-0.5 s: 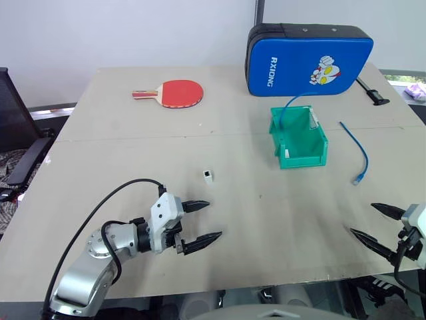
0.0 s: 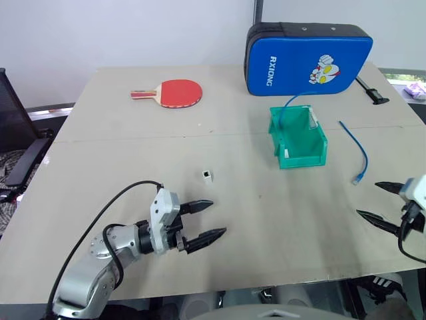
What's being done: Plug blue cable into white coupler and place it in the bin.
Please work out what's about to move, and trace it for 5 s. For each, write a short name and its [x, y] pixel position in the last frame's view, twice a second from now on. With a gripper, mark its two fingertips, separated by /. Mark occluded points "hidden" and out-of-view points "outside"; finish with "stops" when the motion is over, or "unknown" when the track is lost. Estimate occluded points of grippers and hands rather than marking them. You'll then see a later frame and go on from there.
blue network cable: [361, 151] [358, 153] [355, 155] [315, 178] [304, 195] [298, 191] [306, 195] [304, 175] [310, 172] [311, 173] [317, 164]
left gripper: [214, 203]/[226, 229] [221, 202]/[235, 233] [228, 201]/[244, 237] [224, 199]/[238, 232] [239, 193]/[248, 224] [260, 187]/[266, 210] [268, 202]/[271, 207] [271, 183]/[273, 185] [276, 181]/[278, 184] [273, 180]/[275, 187] [217, 161]/[227, 177]
right gripper: [375, 183]/[356, 211] [358, 178]/[347, 195] [341, 172]/[338, 180] [291, 186]/[290, 195] [287, 191]/[282, 223] [336, 219]/[318, 251] [337, 220]/[313, 245] [288, 188]/[274, 195] [287, 170]/[277, 177] [283, 172]/[279, 176] [289, 163]/[286, 167]

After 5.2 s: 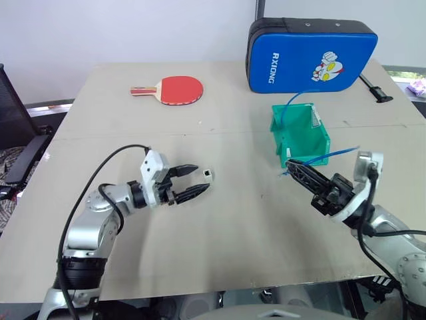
blue network cable: [318, 159] [319, 155] [319, 151] [296, 142] [273, 147] [275, 147] [271, 148] [266, 148] [275, 147] [316, 129] [349, 94]
small white coupler: [207, 175] [212, 176] [217, 177] [240, 186] [253, 192] [251, 192] [249, 193] [248, 194] [251, 192] [278, 172] [309, 139]
left gripper: [198, 167]/[210, 185] [209, 171]/[217, 184] [219, 175]/[224, 183] [243, 183]/[247, 193] [256, 188]/[259, 199] [253, 189]/[256, 200] [252, 190]/[255, 201] [251, 190]/[254, 201] [244, 188]/[249, 205] [232, 178]/[245, 204] [230, 168]/[247, 193]
right gripper: [289, 159]/[286, 163] [284, 159]/[281, 162] [280, 158]/[276, 162] [259, 165]/[256, 170] [247, 177]/[245, 183] [248, 178]/[247, 184] [246, 180]/[245, 186] [244, 182]/[244, 189] [250, 178]/[249, 185] [281, 154]/[278, 160] [313, 121]/[310, 125]

